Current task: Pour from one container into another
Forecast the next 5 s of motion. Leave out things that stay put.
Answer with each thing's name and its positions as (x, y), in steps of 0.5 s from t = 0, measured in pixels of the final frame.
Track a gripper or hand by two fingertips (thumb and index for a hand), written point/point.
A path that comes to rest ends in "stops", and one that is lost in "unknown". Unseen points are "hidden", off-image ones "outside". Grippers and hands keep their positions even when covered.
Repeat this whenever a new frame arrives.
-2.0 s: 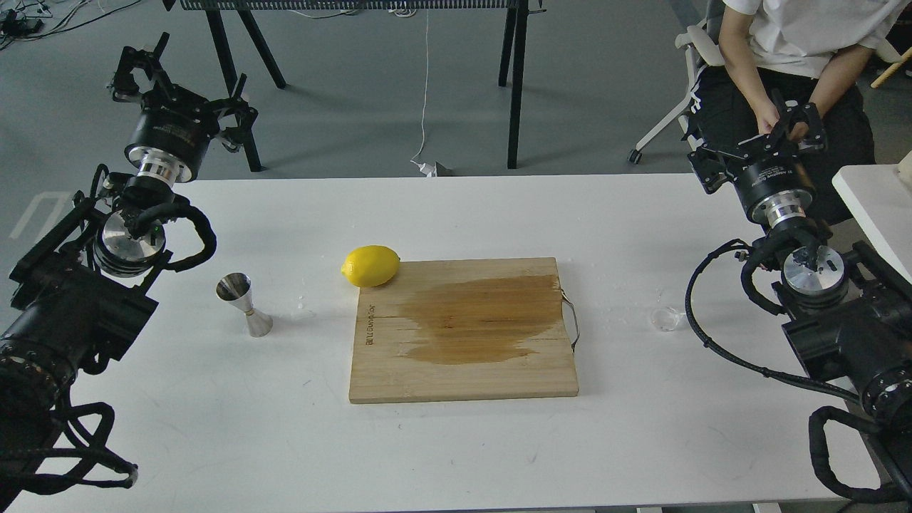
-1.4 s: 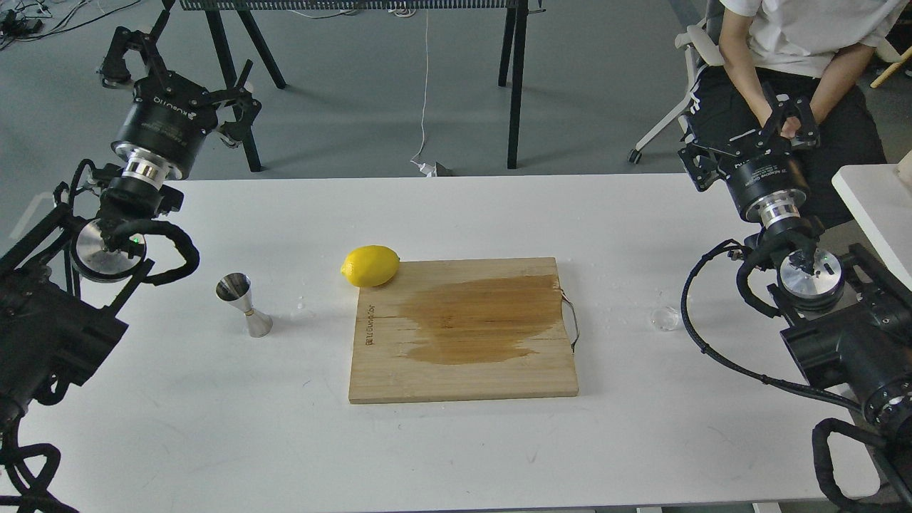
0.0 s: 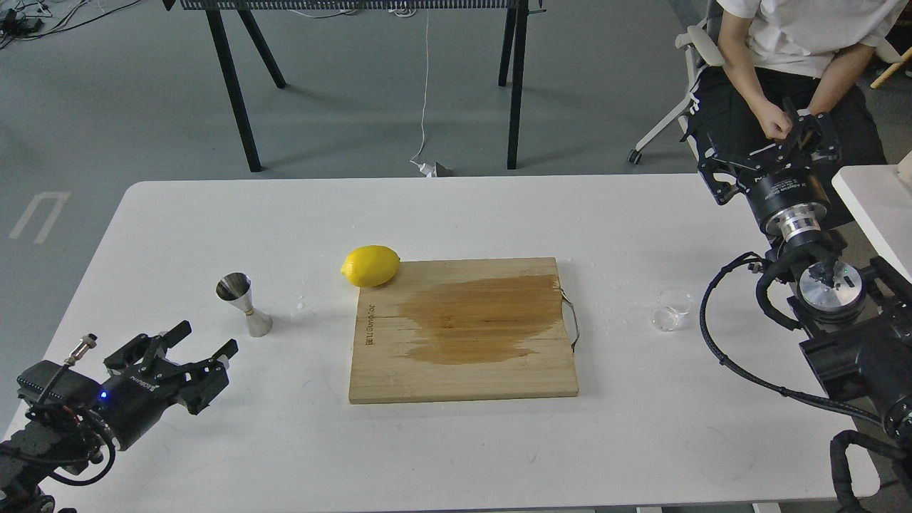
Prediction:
steel jigger: (245, 305) (245, 305) (245, 305) (248, 304) (265, 239) (365, 172) (461, 249) (464, 277) (467, 289) stops
robot's left gripper: (235, 344)/(194, 327) (255, 328)/(218, 315) (267, 310)/(245, 302) (260, 307)/(256, 306) (262, 254)/(259, 252) (389, 174)/(386, 172) (481, 260)/(479, 258) (474, 283)/(471, 281) (475, 303)/(471, 299) (480, 302)/(472, 294) (481, 301)/(466, 288)
robot's right gripper: (786, 100)/(716, 129) (783, 99)/(713, 129) (784, 99)/(714, 129) (783, 99)/(713, 129) (792, 100)/(722, 131) (841, 102)/(766, 134) stops

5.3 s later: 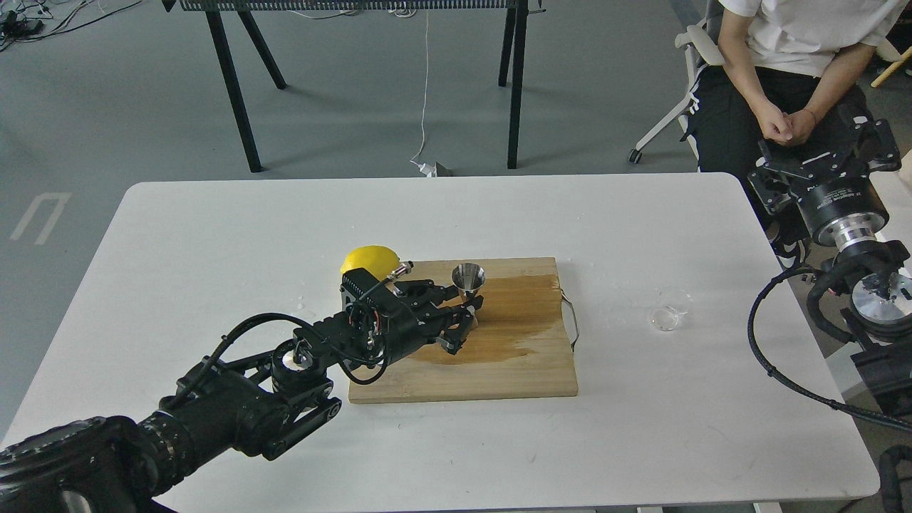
human hand on the left: (791, 124)/(788, 138) (791, 125)/(788, 139) (791, 125)/(788, 139) (822, 92)/(827, 103) (852, 61)/(867, 65) (850, 63)/(864, 66) (846, 67)/(858, 73) stops
robot's left gripper: (485, 307)/(461, 286) (498, 323)/(465, 291) (410, 309)/(378, 278) (360, 186)/(318, 172) (182, 14)/(230, 73) (116, 60)/(193, 102) (125, 66)/(200, 107) (126, 71)/(201, 110) stops
robot's right gripper: (842, 107)/(767, 138) (843, 107)/(768, 138) (855, 107)/(779, 139) (868, 128)/(791, 161) (893, 131)/(813, 166) (864, 185)/(784, 203) (775, 286)/(711, 292) (730, 320)/(673, 328) (707, 320)/(655, 326) (704, 311)/(654, 316) (692, 302)/(650, 306)

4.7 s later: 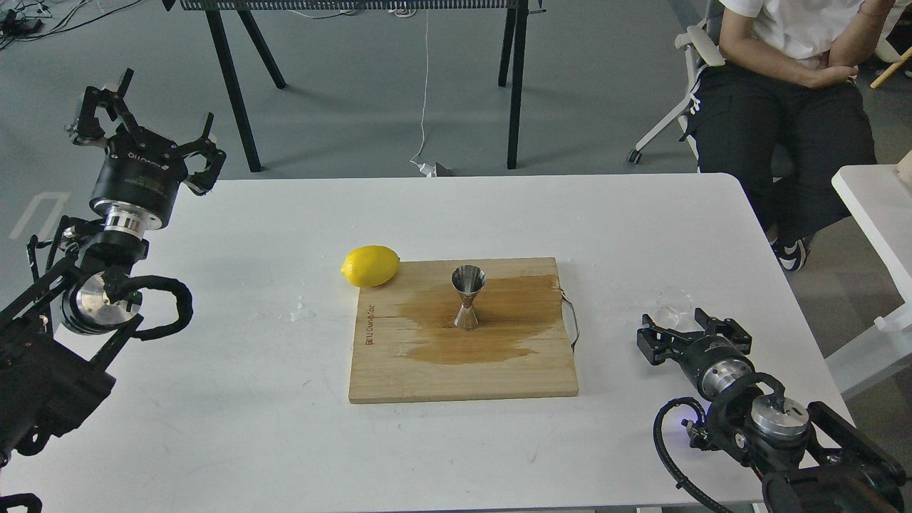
small clear glass cup: (673, 311) (673, 309) (678, 304) (630, 270) (581, 236) (541, 221) (508, 228) (493, 238) (487, 238) stops
robot's right gripper: (696, 310)/(650, 314) (686, 300)/(654, 303) (686, 297)/(662, 299) (649, 244)/(626, 253) (581, 200)/(562, 218) (545, 201)/(529, 221) (514, 206)/(501, 229) (497, 214)/(487, 237) (490, 210)/(483, 234) (494, 212)/(491, 235) (487, 217)/(485, 239)

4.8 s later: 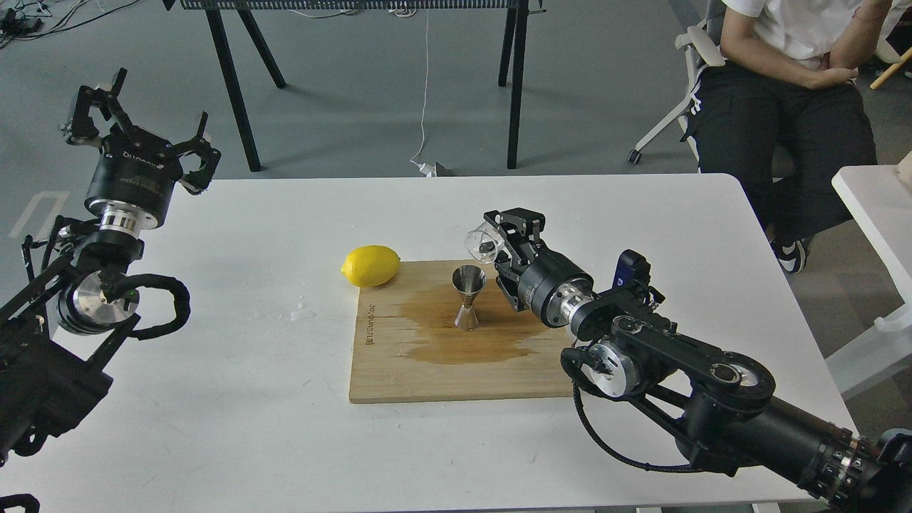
small clear glass cup: (484, 244) (479, 244) (473, 247) (470, 251) (473, 246) (469, 244) (461, 243) (459, 239) (469, 235) (483, 229) (510, 216)
robot's right gripper: (487, 216)/(486, 239) (480, 218)/(479, 240) (472, 220)/(474, 242) (471, 223)/(474, 244) (479, 215)/(482, 236) (466, 222)/(470, 242) (459, 220)/(464, 239) (455, 209)/(464, 227) (462, 215)/(472, 230) (459, 218)/(470, 233) (512, 188)/(514, 210)

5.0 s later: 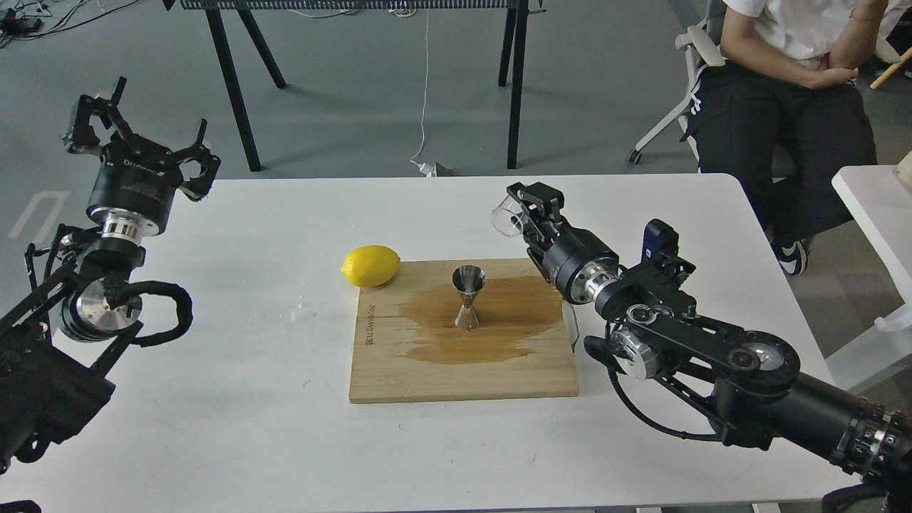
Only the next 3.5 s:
small clear glass cup: (512, 215) (583, 244) (650, 270) (662, 282) (657, 289) stops
human hand on the right: outside outside outside (747, 50)/(738, 60) (746, 62)/(736, 72) (745, 69)/(733, 80) stops
robot's left gripper: (123, 84)/(197, 122) (127, 87)/(200, 125) (128, 100)/(200, 136) stops
robot's right gripper: (514, 188)/(516, 209) (585, 210)/(571, 232) (657, 258)/(634, 269) (672, 271)/(649, 279) (665, 286)/(642, 290) (670, 286)/(637, 293) (679, 289)/(630, 300) (721, 206)/(663, 228)

